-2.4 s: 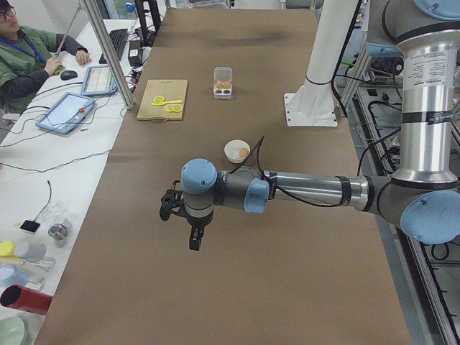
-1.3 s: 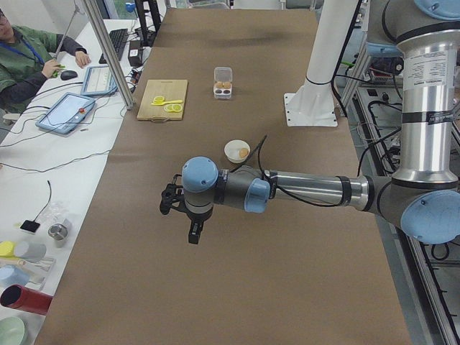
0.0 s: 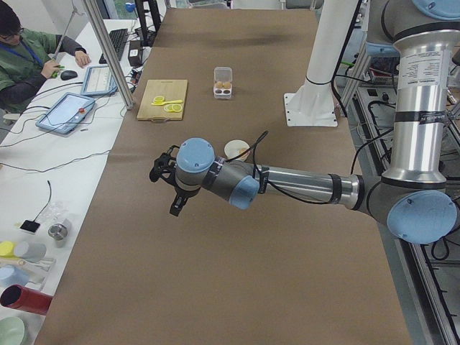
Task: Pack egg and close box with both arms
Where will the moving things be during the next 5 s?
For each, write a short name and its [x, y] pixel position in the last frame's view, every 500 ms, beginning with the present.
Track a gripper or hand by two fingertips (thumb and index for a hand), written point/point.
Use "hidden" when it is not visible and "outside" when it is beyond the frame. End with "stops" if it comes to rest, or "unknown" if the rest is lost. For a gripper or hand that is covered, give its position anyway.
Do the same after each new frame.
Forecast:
hand on the right: [76, 60]/[81, 65] [56, 50]/[59, 55] [37, 39]/[36, 46] [29, 27]/[27, 29] [27, 16]/[22, 11] [30, 15]/[23, 9] [33, 15]/[24, 7] [36, 16]/[27, 8] [38, 18]/[30, 8] [40, 14]/[32, 6] [41, 9]/[35, 3]
robot's left gripper: [177, 209]/[190, 187] [183, 178]/[199, 161] [198, 157]/[215, 145] [212, 149]/[228, 141] [222, 149]/[236, 143] [228, 152]/[241, 146] [231, 154]/[244, 148] [232, 155]/[244, 149] stops
robot's right gripper: [230, 9]/[227, 3] [226, 13]/[222, 7] [221, 20]/[217, 14] [219, 33]/[214, 27] [220, 44]/[215, 37] stops

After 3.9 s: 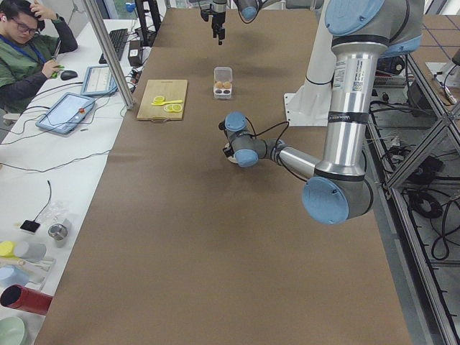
hand on the right: [38, 19]/[30, 9] [39, 14]/[32, 6] [41, 10]/[34, 4] [42, 7]/[36, 2] [41, 10]/[34, 4] [41, 13]/[33, 5] [41, 14]/[33, 6] [42, 12]/[34, 4] [43, 10]/[35, 3] stops
robot's left gripper: [232, 156]/[244, 150] [233, 156]/[244, 150] [234, 155]/[243, 151] [235, 156]/[243, 153] [235, 155]/[243, 151] [238, 145]/[246, 141] [230, 121]/[238, 117] [220, 103]/[227, 99] [221, 93]/[227, 89] [222, 84]/[228, 80] [222, 83]/[228, 79]

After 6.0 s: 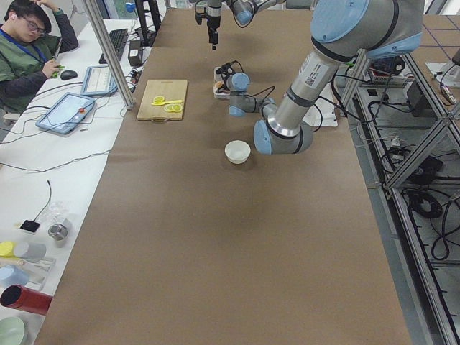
hand on the right: [42, 6]/[34, 1] [41, 6]/[34, 1] [41, 6]/[34, 1] [41, 6]/[34, 2] [40, 7]/[33, 2] [39, 7]/[32, 2] [35, 8]/[28, 2] [31, 8]/[24, 2] [28, 9]/[21, 3] [27, 12]/[21, 5] [27, 13]/[21, 7]
robot's left gripper: [222, 88]/[228, 84] [222, 88]/[228, 84] [220, 88]/[228, 83] [219, 88]/[230, 81] [218, 85]/[226, 77] [220, 81]/[224, 76] [219, 80]/[221, 72] [200, 95]/[204, 78] [184, 141]/[192, 123] [177, 173]/[188, 155] [179, 178]/[190, 159]
robot's right gripper: [214, 52]/[211, 45] [214, 52]/[211, 45] [214, 52]/[211, 45] [214, 52]/[211, 45] [214, 52]/[211, 45] [214, 52]/[211, 45] [214, 52]/[213, 46] [216, 54]/[216, 48] [223, 65]/[225, 59] [228, 75]/[229, 72] [229, 78]/[229, 78]

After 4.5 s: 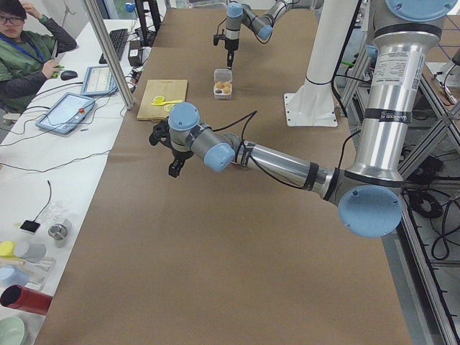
hand on the right: [27, 11]/[21, 5] [27, 13]/[21, 7] outside outside outside [35, 8]/[29, 1] outside outside outside [34, 14]/[29, 9] [33, 14]/[27, 7]
robot's left gripper: [177, 173]/[188, 155] [178, 178]/[190, 159] [181, 187]/[192, 167] [190, 218]/[198, 196] [202, 254]/[209, 227] [208, 260]/[213, 232] [210, 256]/[209, 228] [210, 252]/[207, 224] [205, 250]/[204, 222] [197, 243]/[198, 215] [197, 243]/[199, 215]
robot's right gripper: [228, 75]/[229, 72] [229, 78]/[229, 78] [226, 76]/[226, 76] [217, 64]/[217, 64] [209, 47]/[210, 44] [206, 24]/[206, 17] [215, 10]/[214, 3] [232, 6]/outside [238, 5]/outside [234, 4]/outside [234, 4]/outside

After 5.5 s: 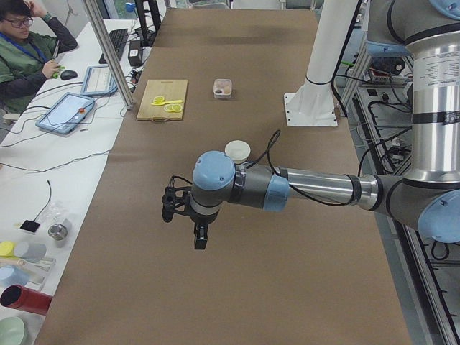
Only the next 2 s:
hand on the right: [32, 13]/[25, 4] [33, 14]/[28, 8] [35, 14]/[31, 9] [38, 12]/[34, 6] [40, 11]/[36, 4]

